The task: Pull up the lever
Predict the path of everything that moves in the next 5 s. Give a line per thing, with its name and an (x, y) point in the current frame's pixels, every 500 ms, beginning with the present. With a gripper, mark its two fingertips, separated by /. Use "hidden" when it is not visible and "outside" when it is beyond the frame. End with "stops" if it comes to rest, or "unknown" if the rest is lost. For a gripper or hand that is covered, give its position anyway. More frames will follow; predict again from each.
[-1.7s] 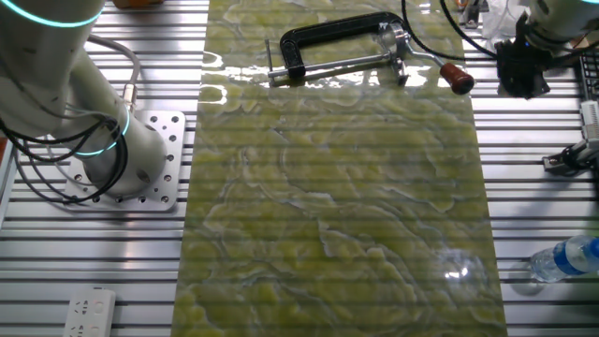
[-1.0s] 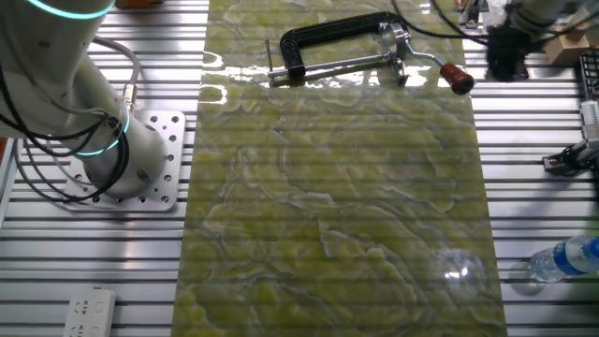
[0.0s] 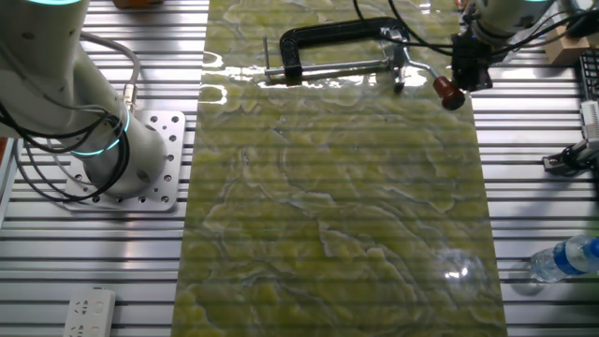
metal lever with red-brown handle: (419, 68) (417, 72) (414, 77) (412, 81) stops
gripper: (451, 88)/(451, 88) (444, 88)/(444, 88) (435, 89)/(435, 89) (428, 90)/(428, 90) (425, 91)/(425, 91) (456, 99)/(456, 99) (470, 131)/(470, 131) (460, 151)/(460, 151) (445, 152)/(445, 152) (427, 147)/(427, 147) (424, 140)/(424, 140)

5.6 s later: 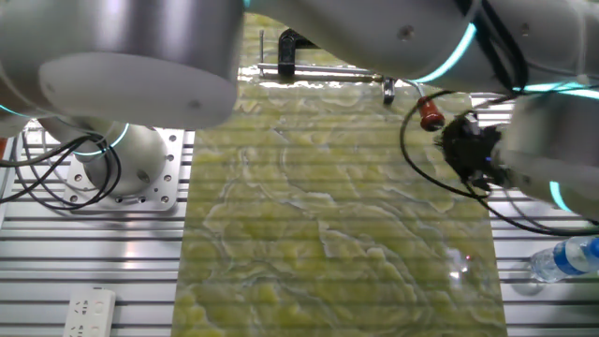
gripper: (437, 141)/(437, 142) (448, 136)/(449, 151) (447, 134)/(447, 154) (450, 126)/(450, 157) (452, 119)/(448, 150) (447, 110)/(442, 141) (442, 107)/(436, 137) (438, 105)/(432, 135) (434, 103)/(428, 133) (434, 107)/(429, 128) (434, 106)/(429, 127)

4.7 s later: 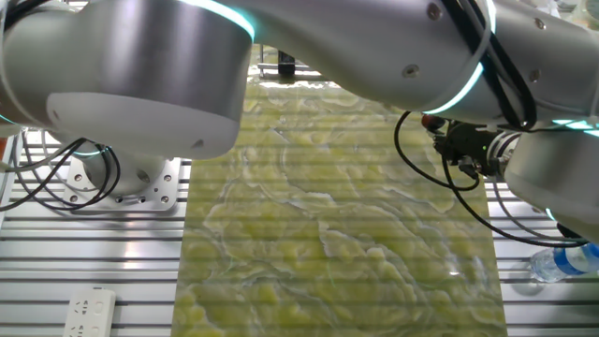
metal lever with red-brown handle: (411, 83) (411, 82) (412, 81) (412, 79) (413, 76) (415, 72) (416, 70) (417, 68) (418, 67) stops
gripper: (434, 107)/(429, 128) (434, 105)/(430, 126) (435, 102)/(431, 123) (436, 97)/(432, 119) (437, 92)/(433, 114) (441, 83)/(437, 105) (443, 75)/(440, 97) (445, 71)/(441, 92) (449, 64)/(445, 85) (449, 60)/(444, 81) (449, 55)/(445, 76)

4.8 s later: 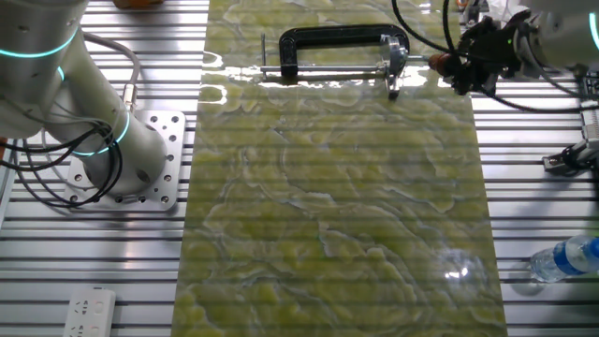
gripper: (450, 57)/(446, 78) (450, 53)/(446, 74) (452, 47)/(448, 68) (452, 43)/(448, 63) (450, 39)/(446, 59) (451, 34)/(447, 54) (454, 27)/(451, 46) stops

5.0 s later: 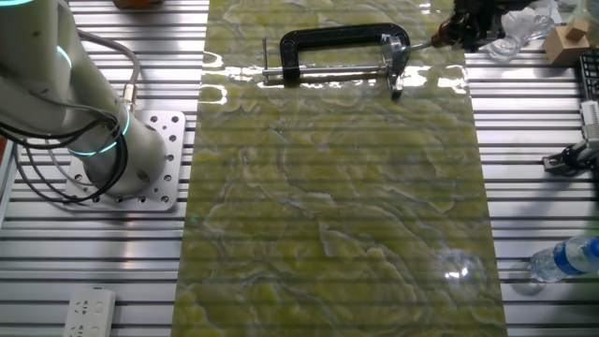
gripper: (452, 27)/(455, 47) (452, 27)/(454, 47) (452, 22)/(455, 41) (452, 17)/(453, 36) (452, 11)/(452, 34) (453, 2)/(451, 33) outside/(449, 24) outside/(448, 23) outside/(448, 23) outside/(448, 18) outside/(448, 18)

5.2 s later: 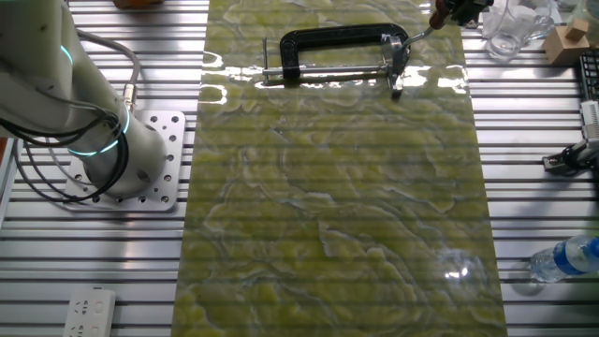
gripper: outside/(448, 21) outside/(448, 20) outside/(448, 20) outside/(448, 20) outside/(448, 20) outside/(448, 19) outside/(448, 21) outside/(450, 25) (456, 8)/(455, 38) outside/(460, 30) (475, 28)/(480, 56)

